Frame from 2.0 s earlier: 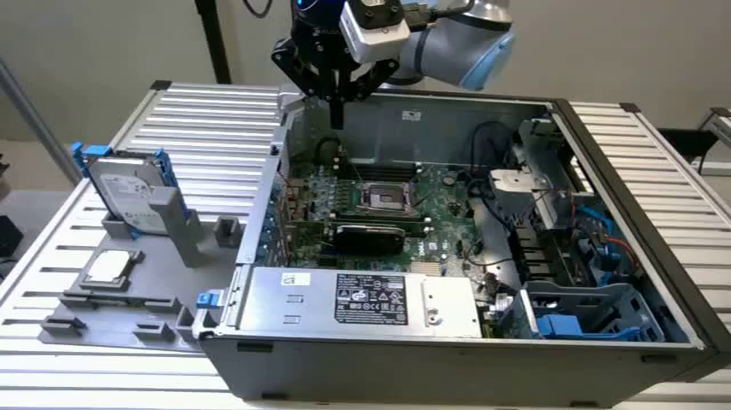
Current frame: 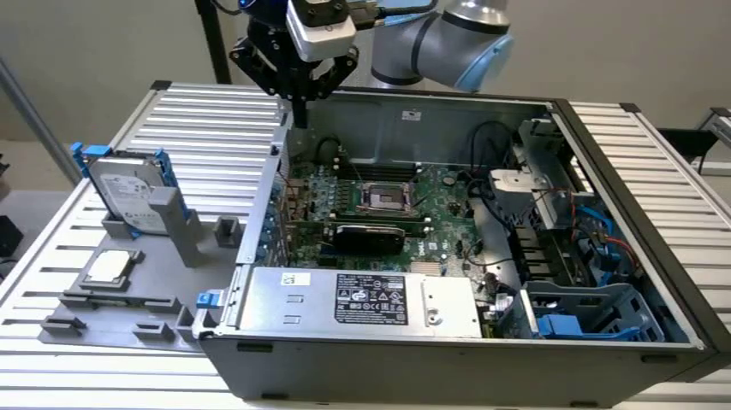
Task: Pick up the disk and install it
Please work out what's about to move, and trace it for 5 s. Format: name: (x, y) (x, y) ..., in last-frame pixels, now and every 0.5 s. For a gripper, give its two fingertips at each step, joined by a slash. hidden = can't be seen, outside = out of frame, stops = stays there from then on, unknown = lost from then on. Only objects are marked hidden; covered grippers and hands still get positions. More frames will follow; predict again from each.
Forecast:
gripper: (305, 124)/(305, 124) (285, 124)/(285, 124) (265, 123)/(265, 123) (245, 122)/(245, 122) (225, 121)/(225, 121) (206, 119)/(205, 119) (187, 116)/(186, 116) (168, 114)/(168, 114) (150, 114)/(149, 114) (132, 115)/(131, 115) (114, 115)/(114, 115)

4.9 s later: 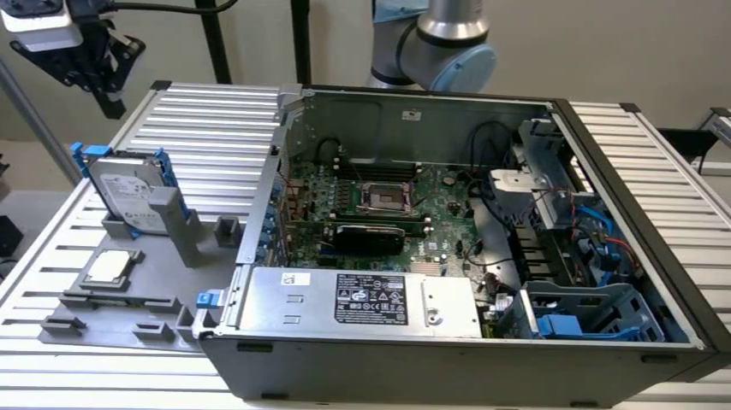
gripper: (118, 115)/(117, 115) (100, 116)/(99, 116) (82, 117)/(81, 117) stops

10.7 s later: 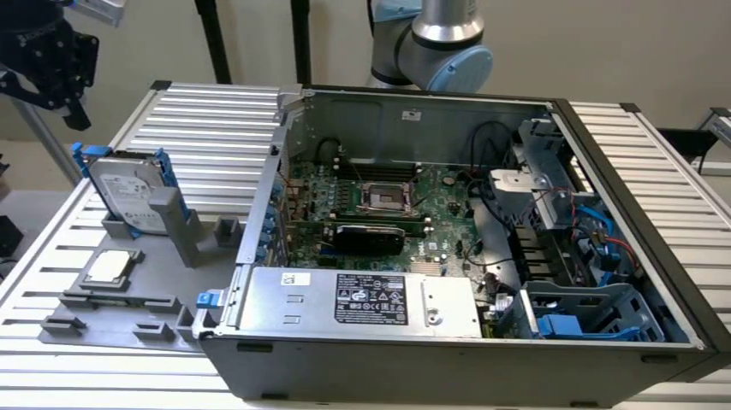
gripper: (79, 127)/(79, 127) (80, 128)/(80, 128) (82, 129)/(82, 129) (89, 130)/(88, 131) (88, 131)/(87, 132) (89, 130)/(84, 134) (95, 125)/(79, 140) (100, 125)/(79, 147) (104, 130)/(81, 154) (107, 135)/(85, 160) (110, 141)/(89, 165)

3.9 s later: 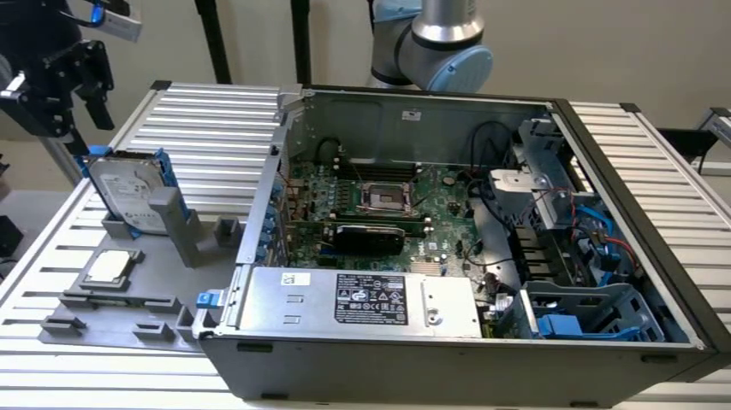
gripper: (103, 129)/(81, 153) (106, 134)/(84, 159) (109, 140)/(88, 164) (112, 145)/(92, 170) (114, 151)/(95, 175) (116, 155)/(97, 180) (118, 157)/(100, 182) (119, 157)/(100, 183) (118, 159)/(100, 184) (117, 159)/(99, 184) (115, 164)/(102, 181)

